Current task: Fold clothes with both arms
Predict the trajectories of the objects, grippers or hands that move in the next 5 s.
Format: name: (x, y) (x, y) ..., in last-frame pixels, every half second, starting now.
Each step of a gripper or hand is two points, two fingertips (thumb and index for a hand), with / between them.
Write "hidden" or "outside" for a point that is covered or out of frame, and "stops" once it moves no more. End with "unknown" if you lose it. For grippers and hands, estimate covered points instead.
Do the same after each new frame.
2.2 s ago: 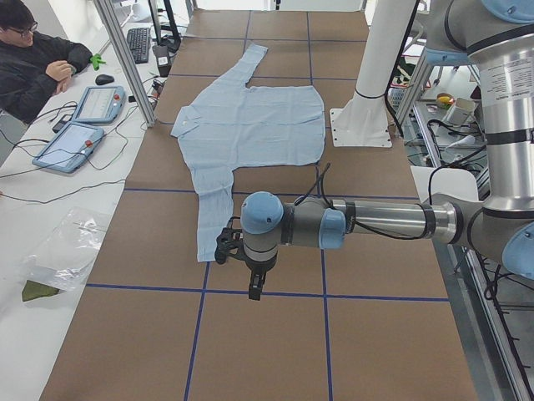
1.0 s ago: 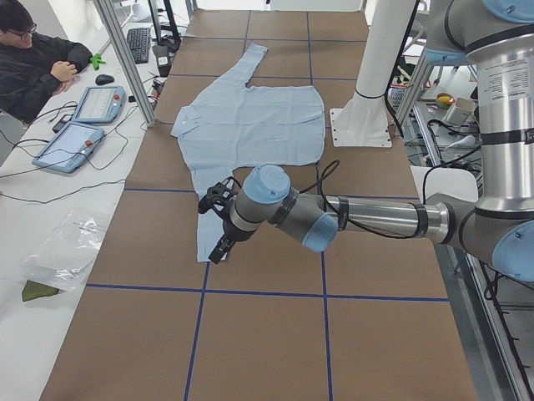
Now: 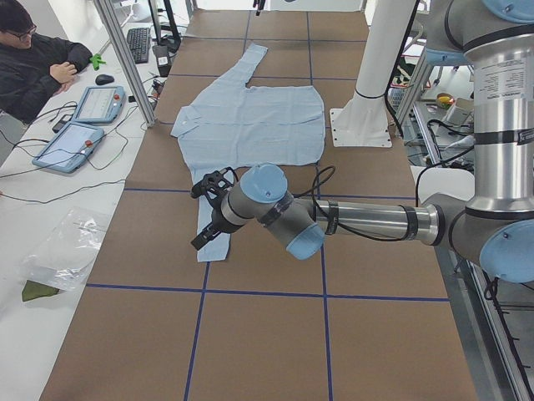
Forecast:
hand on the left: (70, 64)/(76, 71) (71, 65)/(76, 72) (71, 66)/(77, 72) (79, 65)/(85, 71) (90, 64)/(97, 69) (97, 64)/(104, 69) (104, 65)/(111, 69) (99, 64)/(105, 68) (96, 63)/(101, 67) stops
hand on the right: (62, 85)/(58, 93) (63, 85)/(59, 92) (64, 85)/(60, 92) (72, 71)/(72, 78) (82, 57)/(88, 62) (88, 58)/(95, 63) (93, 58)/(101, 63) stops
robot's right gripper: (256, 21)/(254, 14) (255, 38)/(254, 32) (252, 44)/(251, 39) (252, 46)/(251, 42) (253, 47)/(253, 44) (251, 44)/(251, 44) (243, 39)/(243, 39) (231, 30)/(231, 30) (222, 49)/(222, 49) (212, 73)/(212, 73) (213, 98)/(213, 98)

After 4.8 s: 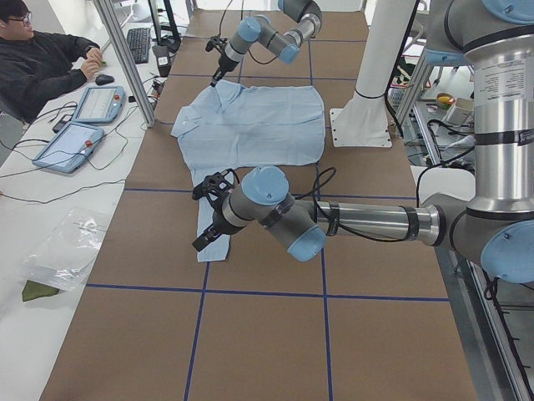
robot's left gripper: (199, 245)/(222, 226) (199, 246)/(222, 227) (199, 247)/(222, 228) (200, 248)/(222, 229) (200, 248)/(223, 229) (197, 250)/(220, 231) (202, 260)/(222, 239) (212, 259)/(226, 236) (215, 254)/(222, 233) (216, 253)/(219, 241) (220, 256)/(223, 244)
robot's right gripper: (213, 90)/(213, 90) (214, 102)/(214, 102) (219, 109)/(219, 109) (220, 115)/(220, 114) (213, 117)/(219, 108) (206, 105)/(212, 94) (211, 73)/(214, 64) (223, 37)/(223, 29) (231, 21)/(230, 15) stops

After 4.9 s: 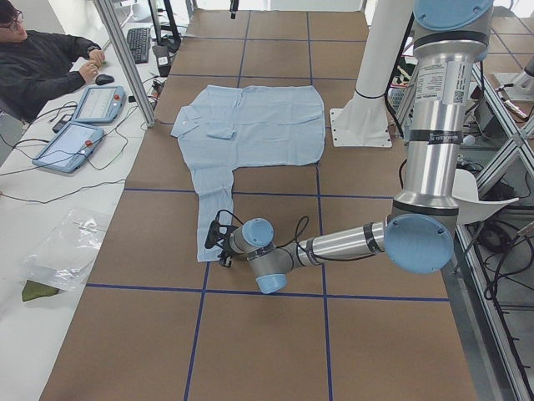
light blue long-sleeved shirt: (242, 141) (242, 141) (242, 141) (242, 140) (243, 139) (244, 136) (245, 131) (246, 128) stops
robot's left gripper: (220, 256)/(223, 244) (222, 259)/(225, 247) (223, 261)/(226, 249) (224, 257)/(225, 252) (225, 239)/(225, 239) (217, 195)/(217, 195) (205, 140)/(205, 140) (221, 101)/(221, 101) (233, 94)/(233, 94) (240, 94)/(240, 94) (248, 99)/(248, 98)

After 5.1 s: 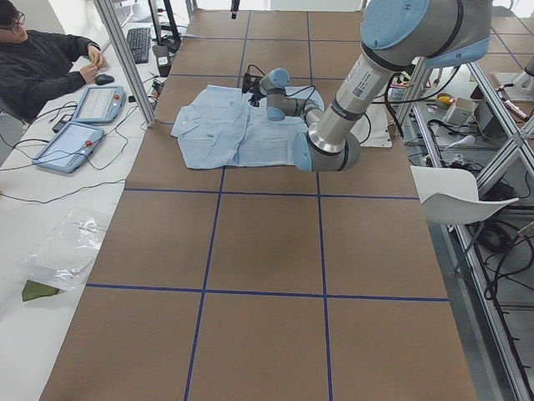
robot's left gripper: (249, 101)/(250, 95) (251, 107)/(255, 90) (256, 117)/(262, 101) (271, 133)/(277, 115) (292, 159)/(295, 141) (311, 164)/(312, 150) (313, 164)/(313, 160) (315, 163)/(315, 159) (315, 161)/(315, 159) stops
robot's right gripper: (233, 20)/(233, 14) (234, 23)/(234, 17) (243, 48)/(245, 40) (268, 65)/(270, 58) (284, 70)/(286, 63) (285, 70)/(287, 63) (286, 70)/(287, 63) (286, 71)/(287, 64) (286, 71)/(287, 64) (286, 73)/(288, 66) (294, 78)/(295, 72)

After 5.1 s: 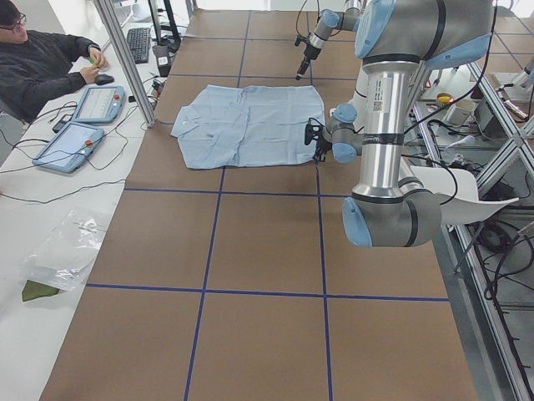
robot's left gripper: (314, 158)/(314, 158) (312, 158)/(312, 157) (312, 157)/(312, 157) (312, 157)/(312, 157) (312, 157)/(312, 157) (311, 157)/(311, 157) (311, 157)/(311, 157) (311, 154)/(311, 154) (319, 137)/(319, 137) (325, 117)/(325, 117) (281, 112)/(281, 112)
robot's right gripper: (296, 79)/(297, 73) (305, 84)/(306, 80) (309, 86)/(310, 82) (310, 88)/(311, 84) (310, 89)/(311, 85) (311, 90)/(311, 87) (311, 91)/(311, 90) (310, 88)/(310, 88) (317, 77)/(317, 77) (320, 61)/(320, 61) (294, 60)/(294, 60)

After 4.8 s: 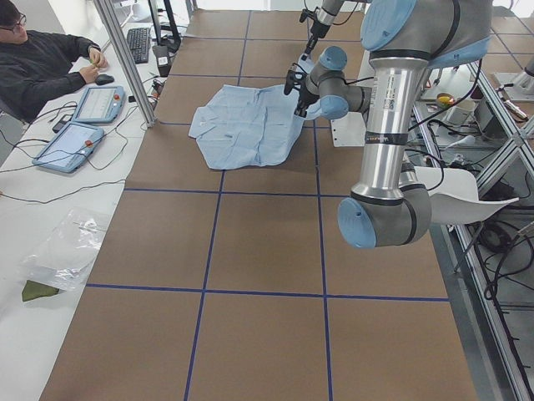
light blue long-sleeved shirt: (252, 123) (244, 124) (235, 126) stops
robot's left gripper: (302, 114)/(302, 114) (252, 107)/(252, 107) (225, 117)/(225, 117) (212, 139)/(212, 139) (209, 142)/(209, 142) (208, 146)/(208, 146) (206, 149)/(211, 142) (213, 155)/(223, 140) (238, 162)/(246, 146) (252, 163)/(256, 150) (257, 158)/(257, 157)
robot's right gripper: (307, 60)/(307, 60) (273, 58)/(273, 58) (245, 56)/(246, 56) (232, 73)/(232, 73) (228, 76)/(228, 76) (227, 78)/(227, 78) (223, 76)/(226, 70) (223, 70)/(227, 60) (227, 65)/(230, 56) stops

